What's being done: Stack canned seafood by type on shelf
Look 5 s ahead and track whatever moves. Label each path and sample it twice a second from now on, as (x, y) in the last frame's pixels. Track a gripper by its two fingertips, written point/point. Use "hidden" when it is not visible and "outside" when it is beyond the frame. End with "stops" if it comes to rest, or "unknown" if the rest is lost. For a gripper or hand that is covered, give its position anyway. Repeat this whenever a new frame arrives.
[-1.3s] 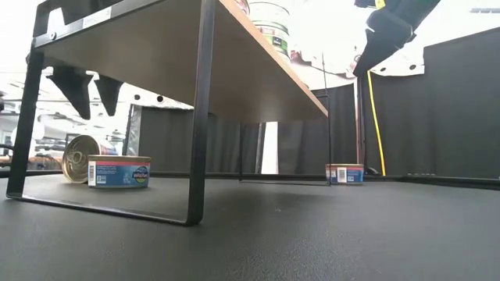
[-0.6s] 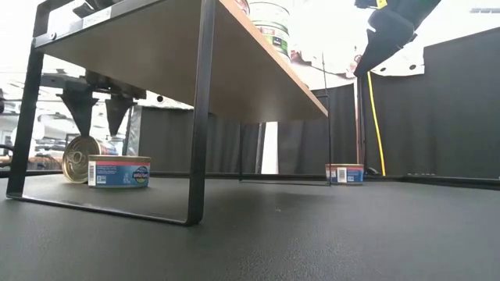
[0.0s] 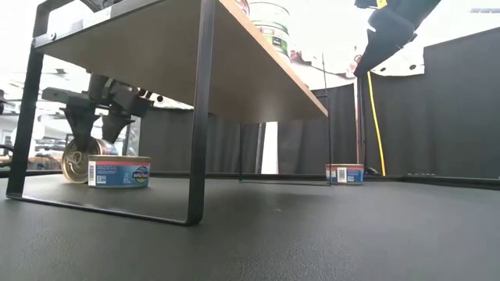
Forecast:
right gripper: (354, 75)/(359, 77) (349, 69)/(355, 72) (344, 64)/(351, 67) (339, 59)/(346, 62) (344, 64)/(348, 66) stops

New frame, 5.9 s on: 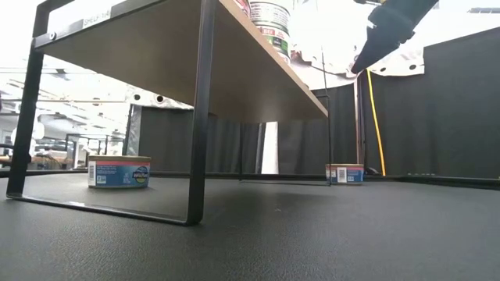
blue and pink seafood can: (345, 174) (345, 174) (345, 174) (345, 174) (345, 174) (345, 174) (348, 171) (360, 168) (367, 167) stops
left gripper: outside outside (117, 37)/(134, 41) (119, 45)/(136, 48) (120, 50)/(137, 53) stops
right gripper: (351, 72)/(355, 74) (350, 83)/(357, 86) (345, 106)/(352, 108) (357, 138)/(362, 138) (363, 160)/(365, 159) (361, 164)/(364, 163) (365, 168)/(368, 167) (381, 180)/(384, 178) (380, 160)/(383, 158) (363, 116)/(367, 114) (370, 135)/(363, 132)

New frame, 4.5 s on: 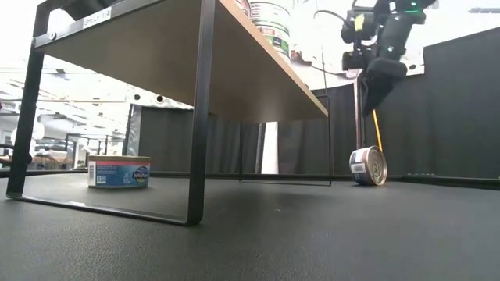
blue and pink seafood can: (368, 166) (368, 166) (368, 166) (370, 157) (375, 134) (379, 116) hidden hidden hidden hidden hidden
right gripper: (363, 116)/(367, 114) (370, 135)/(363, 132) (376, 154)/(359, 151) (381, 156)/(360, 153) (381, 133)/(366, 131) (382, 115)/(372, 113) outside outside outside outside outside

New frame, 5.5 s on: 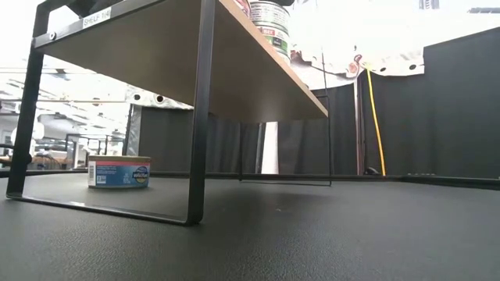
blue and pink seafood can: (226, 11) (226, 11) (226, 11) (231, 12) (241, 17) (247, 24) (248, 25) (255, 35) stops
green-labelled seafood can: (266, 41) (266, 41) (265, 41) (265, 42) (265, 43) (267, 44) (267, 44) (274, 52) stops
white-labelled seafood can: (267, 16) (267, 16) (266, 16) (266, 17) (266, 18) (267, 19) (267, 20) (273, 27) stops
left gripper: (125, 47)/(142, 50) (125, 47)/(142, 50) (125, 47)/(142, 50) (126, 46)/(143, 49) (127, 45)/(144, 48) (128, 44)/(145, 48) (128, 44)/(145, 48) (129, 43)/(147, 46) (134, 39)/(150, 42) (145, 31)/(158, 34) (152, 25)/(164, 28)

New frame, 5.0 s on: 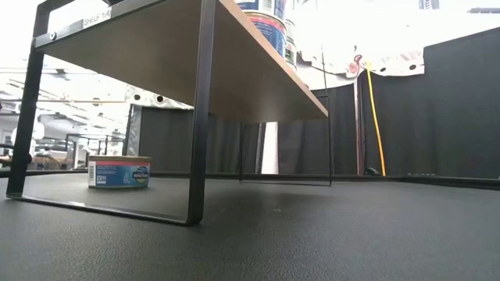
blue and pink seafood can: (257, 5) (257, 5) (256, 4) (247, 3) (237, 1) stops
blue and pink seafood can: (257, 37) (257, 37) (256, 37) (248, 33) (238, 28) stops
left gripper: (152, 25)/(164, 28) (149, 28)/(159, 31) (143, 33)/(152, 36) (140, 35)/(148, 38) (137, 37)/(143, 40) (128, 49)/(132, 50) (122, 74)/(126, 75) (116, 100)/(119, 99) (112, 121)/(115, 119) (105, 136)/(110, 133) (101, 145)/(108, 142)
right gripper: outside outside (287, 50)/(295, 57) (273, 54)/(282, 61) (276, 51)/(285, 59) (316, 47)/(320, 50) (319, 44)/(323, 48) (323, 41)/(327, 46) (328, 26)/(332, 31) (332, 5)/(336, 10) outside

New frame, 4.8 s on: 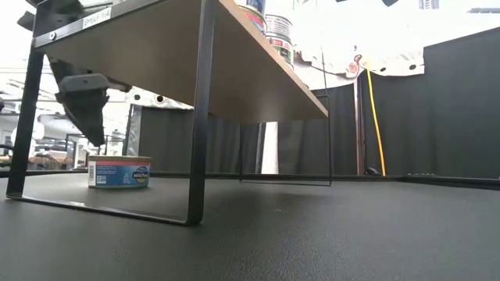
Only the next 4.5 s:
left gripper: (97, 147)/(103, 144) (108, 144)/(116, 140) (109, 149)/(115, 147) (108, 153)/(115, 150) (106, 158)/(112, 155) (99, 157)/(105, 154) (92, 156)/(97, 153) (87, 156)/(92, 153) stops

